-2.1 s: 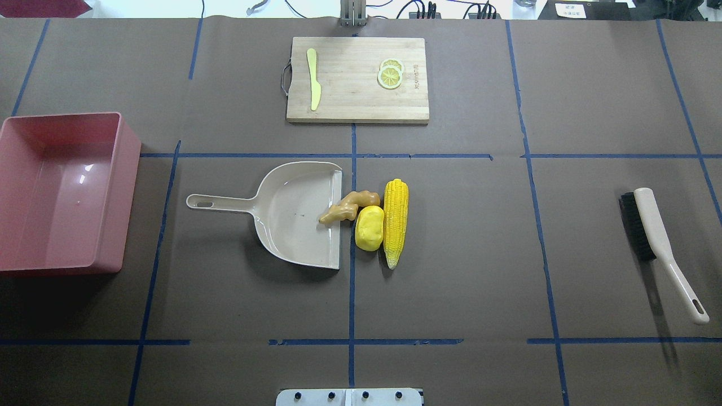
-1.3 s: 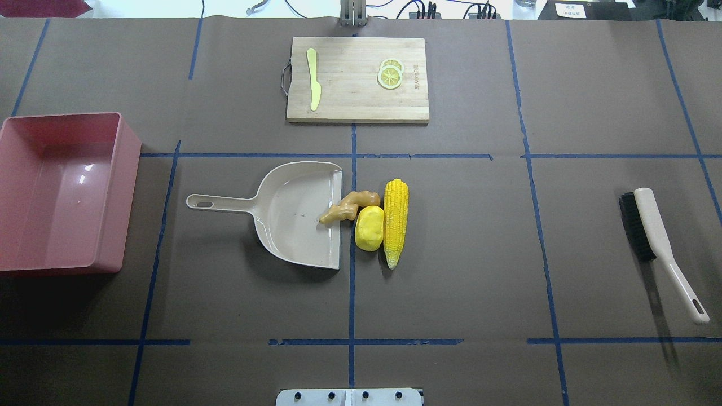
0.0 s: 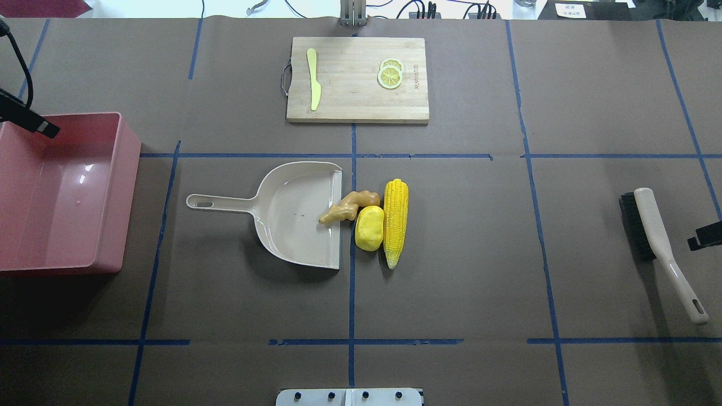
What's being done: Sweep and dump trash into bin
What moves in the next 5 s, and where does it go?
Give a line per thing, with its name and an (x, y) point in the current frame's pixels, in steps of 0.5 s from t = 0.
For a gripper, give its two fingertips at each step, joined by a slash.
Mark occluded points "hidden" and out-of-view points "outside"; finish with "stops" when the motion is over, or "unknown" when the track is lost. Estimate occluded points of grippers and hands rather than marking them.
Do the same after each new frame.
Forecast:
beige brush with black bristles: (657, 245) (657, 245) (657, 245) (647, 240) (623, 230) (576, 225) (529, 223) (496, 222) (493, 221) (478, 228) (464, 235)
robot's left gripper: (24, 112)/(55, 134) (38, 113)/(68, 135) (37, 111)/(68, 134) (36, 110)/(67, 133) (72, 112)/(99, 140) (153, 130)/(166, 168) (195, 165)/(200, 206) (211, 179)/(208, 221) (219, 186)/(216, 227) (224, 195)/(221, 233) (226, 207)/(225, 222)
robot's right gripper: (692, 246)/outside (667, 274)/(712, 276) (645, 290)/(687, 289) (655, 291)/(667, 290) (634, 280)/(645, 278) (583, 271)/(595, 269) (528, 275)/(540, 272) (504, 266)/(516, 264) (503, 264)/(515, 262) (499, 267)/(511, 264) (473, 279)/(485, 277)

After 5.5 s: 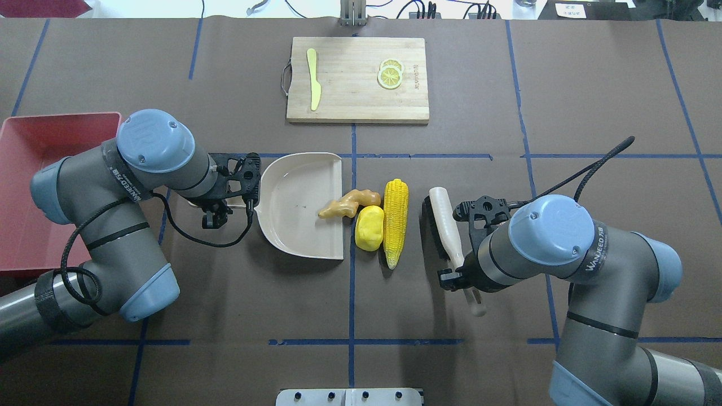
beige dustpan: (291, 205) (293, 203) (301, 203) (314, 204) (327, 206) (341, 207) (347, 203) (351, 199) (334, 167) (258, 139) (167, 118)
beige brush with black bristles: (449, 241) (438, 241) (421, 240) (409, 236) (399, 231) (389, 227) (425, 200) (443, 192) (495, 179) (518, 171) (534, 165)
brown ginger root: (350, 203) (353, 203) (349, 205) (344, 203) (340, 200) (336, 196) (334, 192) (336, 190) (322, 160) (245, 136) (153, 117)
yellow lemon: (369, 228) (369, 228) (368, 228) (361, 230) (353, 233) (345, 237) (348, 230) (353, 227) (341, 197) (267, 171) (177, 152)
yellow corn cob: (395, 221) (395, 221) (391, 221) (383, 219) (373, 217) (363, 214) (372, 208) (371, 203) (360, 169) (284, 139) (193, 117)
robot's left gripper: (229, 197)/(228, 212) (232, 195)/(231, 209) (237, 191)/(235, 205) (254, 195)/(253, 210) (276, 201)/(275, 215) (281, 202)/(280, 217) (281, 199)/(281, 214) (284, 202)/(285, 216) (273, 182)/(275, 197) (209, 160)/(213, 175) (93, 147)/(98, 163)
robot's right gripper: (453, 286)/(465, 284) (441, 288)/(453, 286) (419, 288)/(431, 287) (406, 287)/(418, 286) (385, 287)/(397, 287) (381, 277)/(394, 278) (418, 242)/(430, 243) (436, 236)/(449, 237) (490, 225)/(502, 226) (527, 217)/(539, 217) (534, 212)/(546, 212)

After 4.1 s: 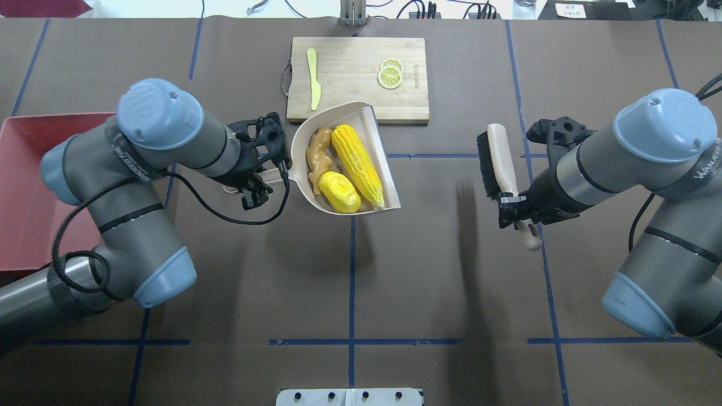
beige dustpan: (332, 161) (244, 135) (149, 119) (67, 136) (22, 158) (14, 161) (8, 150) (2, 124) (4, 112) (24, 126) (96, 120)
beige brush with black bristles: (503, 177) (521, 170) (534, 165) stops
brown ginger root: (319, 156) (230, 132) (135, 119) (77, 123) hidden hidden hidden hidden (71, 192) stops
yellow lemon: (340, 192) (253, 167) (158, 155) (66, 174) (3, 198) hidden hidden hidden (90, 223) stops
yellow corn cob: (358, 164) (270, 134) (176, 119) (86, 141) (23, 165) (52, 166) (111, 169) stops
robot's left gripper: (266, 178)/(269, 193) (192, 156)/(197, 171) (72, 147)/(77, 163) outside outside outside outside outside outside outside (17, 103)/(14, 121)
robot's right gripper: (499, 224)/(511, 225) (530, 216)/(542, 216) (534, 212)/(546, 212) stops

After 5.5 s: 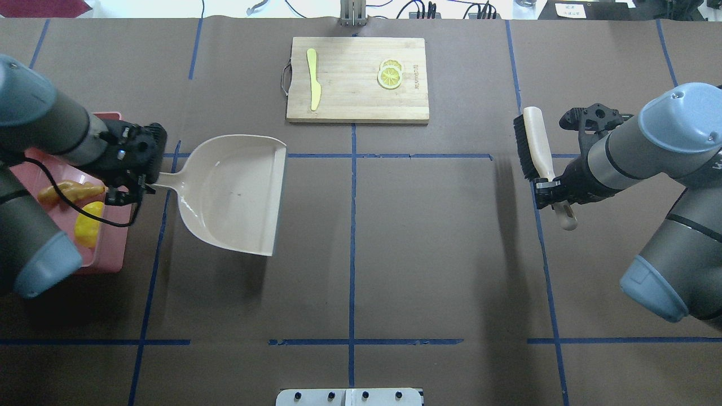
beige dustpan: (221, 193) (268, 217) (288, 224) stops
beige brush with black bristles: (539, 159) (534, 161) (530, 162) (534, 163) (568, 177) (618, 199) (664, 219) (671, 224) (678, 228) (683, 232) (679, 234)
robot's left gripper: (150, 172)/(147, 187) (217, 211)/(215, 226) (228, 217)/(226, 232) (223, 191)/(220, 217) (179, 160)/(174, 204) (52, 129)/(52, 177) outside outside stops
robot's right gripper: (538, 205)/(550, 205) (534, 208)/(546, 207) (533, 208)/(545, 207) (532, 207)/(545, 206) (559, 219)/(571, 218) (619, 241)/(632, 240) (672, 265)/(685, 264) (682, 269)/(694, 269) (690, 275)/(703, 275) stops

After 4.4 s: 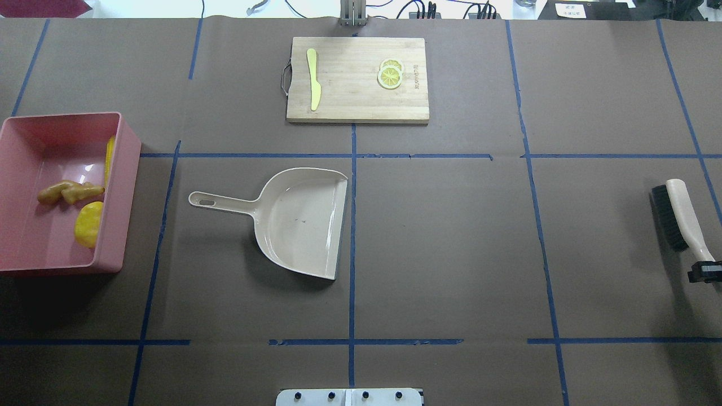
robot's right gripper: (691, 276)/(703, 277) (690, 279)/(704, 278) (683, 267)/(721, 267) outside outside outside outside outside outside stops

